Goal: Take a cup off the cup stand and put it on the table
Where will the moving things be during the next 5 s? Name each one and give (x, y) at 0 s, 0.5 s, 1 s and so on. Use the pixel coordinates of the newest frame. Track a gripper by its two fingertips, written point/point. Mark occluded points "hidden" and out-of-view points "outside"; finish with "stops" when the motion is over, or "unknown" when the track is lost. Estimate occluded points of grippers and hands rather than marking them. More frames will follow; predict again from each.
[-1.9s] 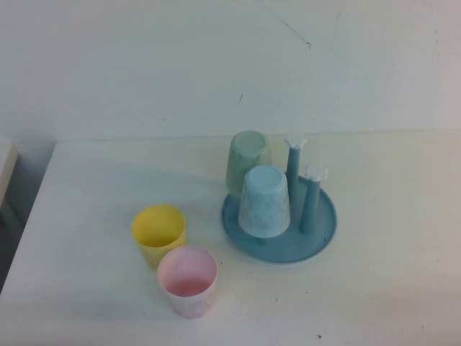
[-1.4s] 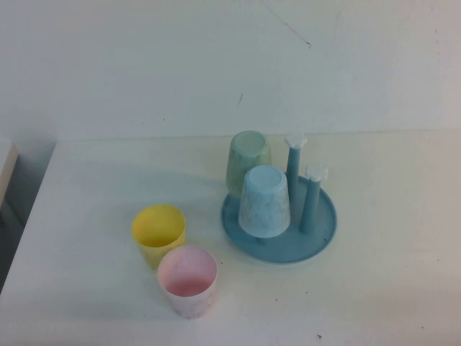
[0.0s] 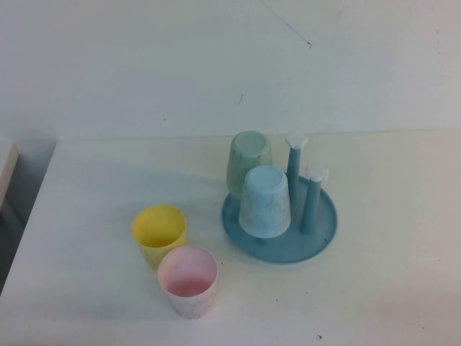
robot's left gripper: outside outside outside outside outside outside outside outside outside outside (10, 313)/(10, 313)

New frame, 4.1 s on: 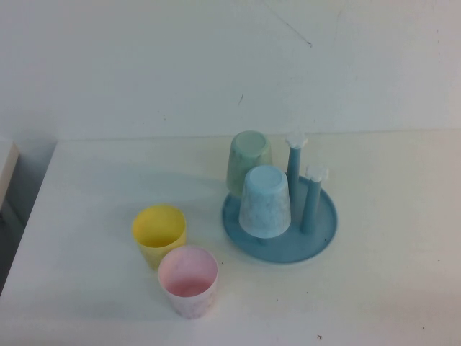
light blue cup: (264, 202) (264, 202) (264, 202) (264, 202) (264, 202) (264, 202) (264, 202) (263, 202) (261, 202) (271, 138) (279, 204)
robot's left gripper: outside outside (26, 303)/(26, 303) (102, 199)/(102, 199) (201, 177)/(201, 177) (248, 163)/(287, 189) (248, 173)/(286, 199) (251, 171)/(286, 194) (251, 178)/(283, 199) (252, 110)/(291, 130) (259, 172)/(298, 191)

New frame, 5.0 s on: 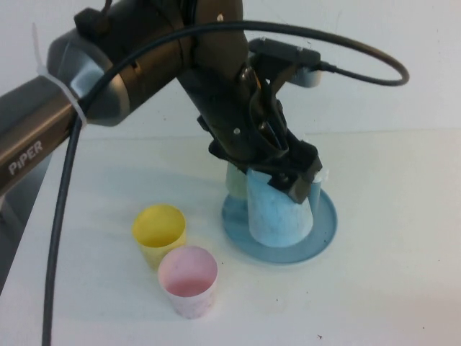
light blue cup: (279, 204) (286, 241) (293, 278) (300, 315) (285, 303) (296, 275) (307, 248) (313, 231) (313, 231) (311, 230) (308, 224)
robot's left gripper: (259, 172)/(298, 191) (248, 258)/(291, 276) outside (269, 314)/(295, 291) (259, 308)/(279, 271) (283, 234)/(303, 196) (282, 231)/(302, 195) (281, 230)/(302, 195) (281, 229)/(302, 195) (281, 229)/(302, 195) (277, 225)/(298, 191)
robot's right gripper: outside outside outside outside outside (411, 285)/(412, 279) (405, 299)/(413, 245) (390, 252)/(396, 220) (362, 274)/(364, 240) (346, 245)/(348, 215) (299, 248)/(299, 221)

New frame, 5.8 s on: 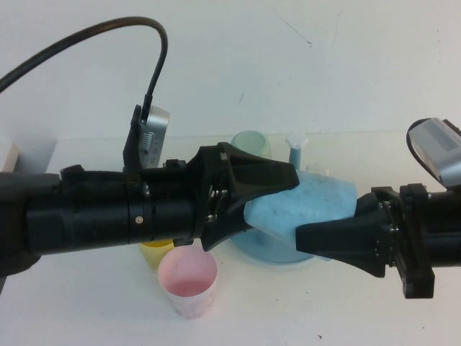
light blue cup: (302, 213) (302, 213) (305, 216) (363, 248) (449, 242) (451, 242) (438, 241) stops
robot's left gripper: (277, 215)/(298, 184) (278, 213)/(299, 184) (264, 210)/(289, 180) (224, 183)/(227, 175) (186, 213)/(186, 213) (101, 167)/(101, 167) (120, 216)/(121, 217) (128, 232)/(128, 232) (112, 220)/(112, 221) (58, 269)/(59, 269) (93, 338)/(94, 338)
robot's right gripper: (296, 237)/(296, 233) (296, 237)/(296, 233) (300, 235)/(300, 233) (358, 276)/(358, 273) outside (456, 263)/(457, 262) (434, 261)/(438, 257) (423, 241)/(433, 231) (445, 204)/(456, 192) outside (452, 225)/(452, 225)

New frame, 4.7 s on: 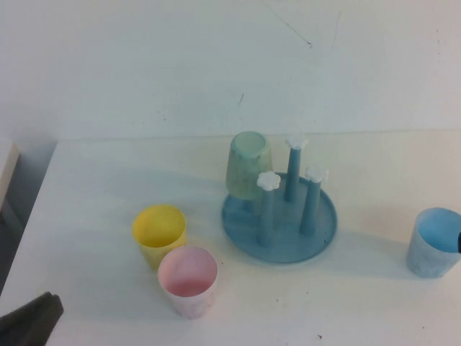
robot's left gripper: (61, 297)/(61, 297) outside outside outside outside outside outside outside (19, 329)/(19, 329) outside outside
robot's right gripper: (458, 238)/(458, 237) (453, 221)/(454, 221) (460, 216)/(460, 216) outside outside outside stops

